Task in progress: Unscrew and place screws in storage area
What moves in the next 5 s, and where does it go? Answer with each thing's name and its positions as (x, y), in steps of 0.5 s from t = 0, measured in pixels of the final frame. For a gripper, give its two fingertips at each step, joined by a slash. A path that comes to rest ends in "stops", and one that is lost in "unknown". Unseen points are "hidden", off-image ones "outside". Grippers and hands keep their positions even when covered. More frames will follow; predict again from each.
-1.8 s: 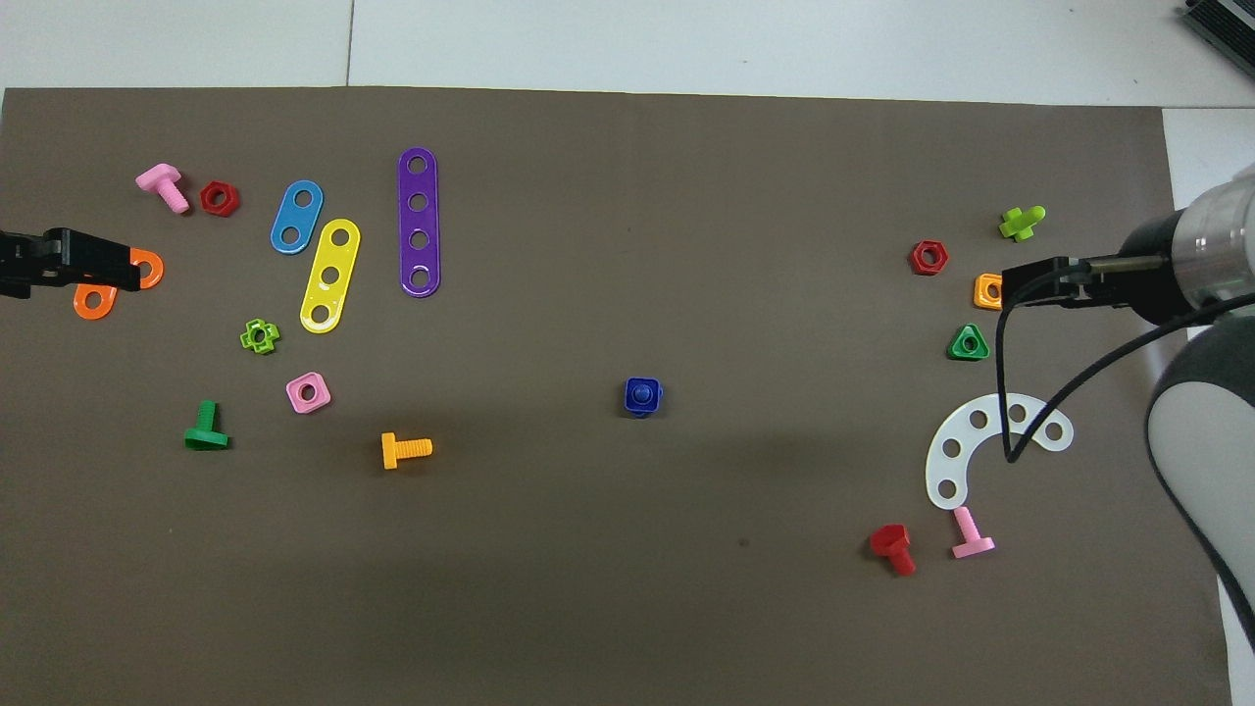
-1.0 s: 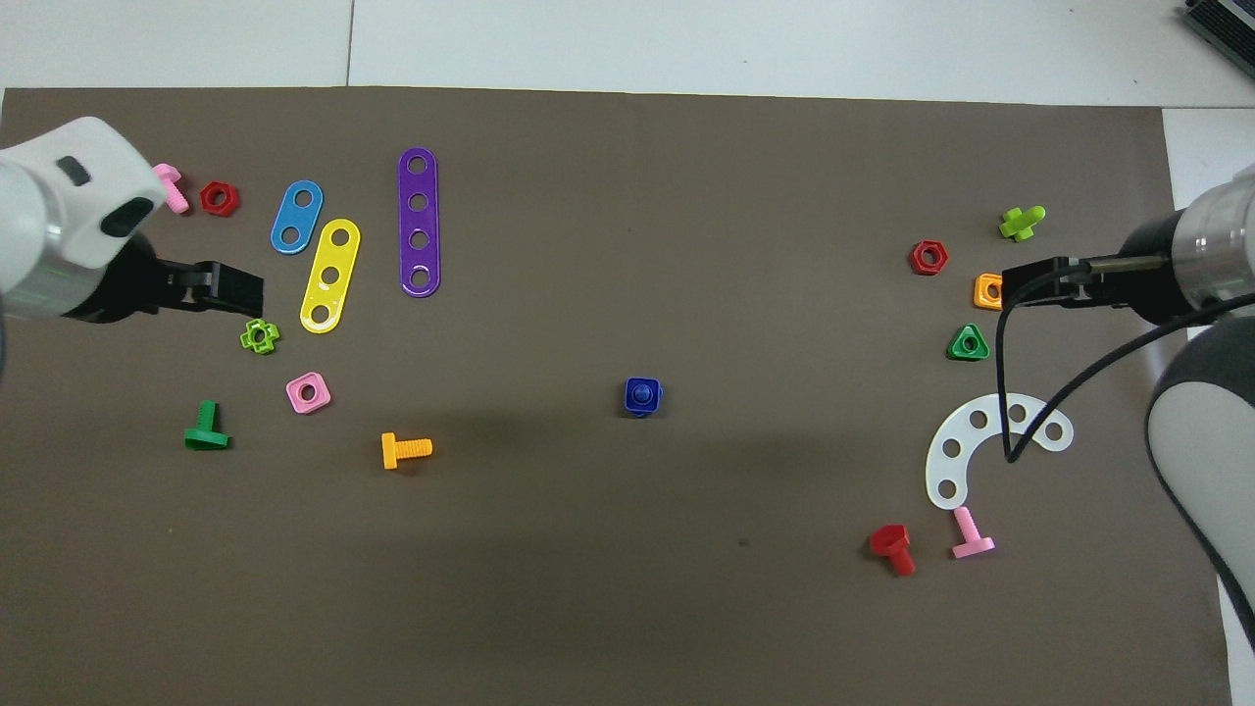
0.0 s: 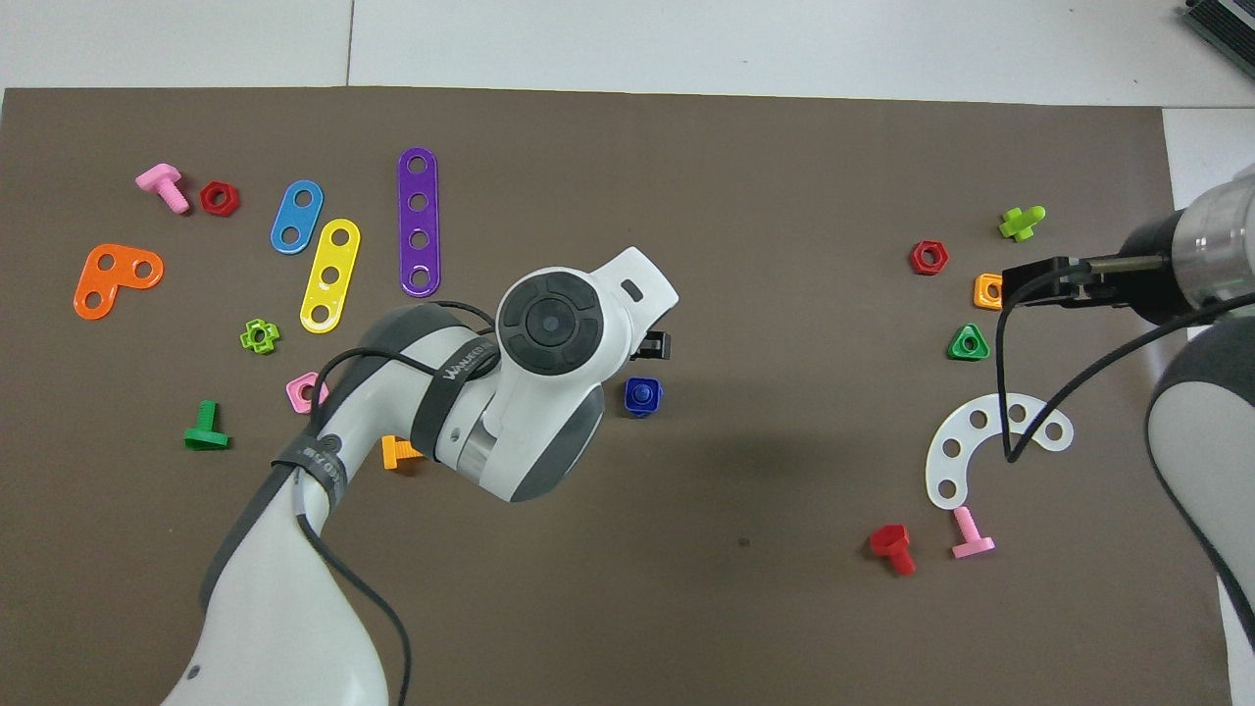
blue square nut: (641, 396) hidden hidden hidden (563, 312) (461, 309) (367, 319) (363, 333) stops
robot's left gripper: (639, 340)/(567, 336) (674, 382)/(608, 372) (671, 398)/(619, 389) (657, 394)/(624, 389) (641, 352)/(605, 350) (481, 294)/(446, 296) (376, 321)/(343, 320) (386, 326)/(319, 325) (266, 274)/(193, 284) (130, 293)/(43, 303) (83, 302)/outside
robot's right gripper: (1114, 294)/(1011, 295) (1117, 294)/(1014, 295) (1115, 294)/(1011, 295) (1114, 294)/(1011, 295) (1114, 294)/(1010, 295) (1039, 301)/(942, 310) (868, 299)/(783, 305) (740, 316)/(667, 319) (684, 351)/(620, 356) (669, 377)/(617, 382) (645, 377)/(628, 379)

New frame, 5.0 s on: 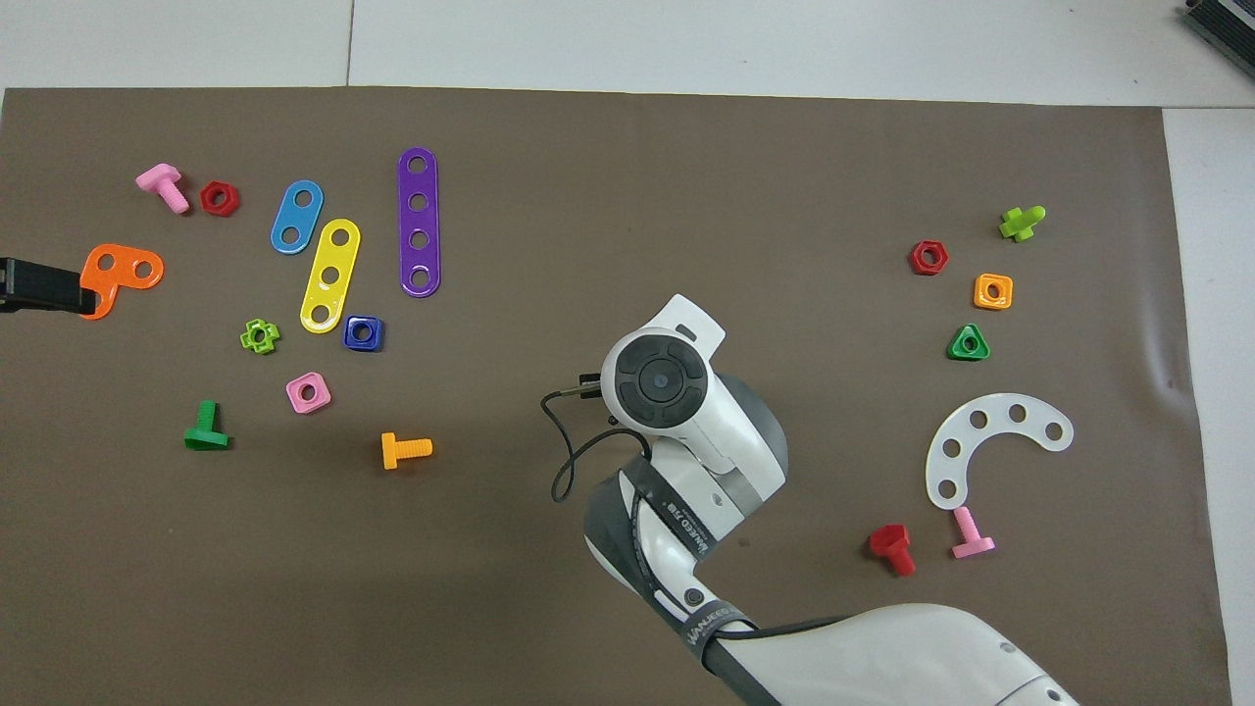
blue triangular-head screw: hidden hidden (761, 343) (829, 331) (863, 333) stops
robot's left gripper: (81, 300)/outside (119, 304)/(13, 307) (99, 305)/outside stops
robot's right gripper: (647, 377)/(626, 379) (671, 358)/(657, 359) (777, 325)/(763, 323) (867, 312)/(853, 311) (876, 327)/(859, 325) (942, 316)/(867, 307) (1040, 273)/(946, 271) (1096, 271)/(990, 274) (1132, 292)/(1024, 302) (1133, 299)/(1025, 309) (1130, 305)/(1022, 315)

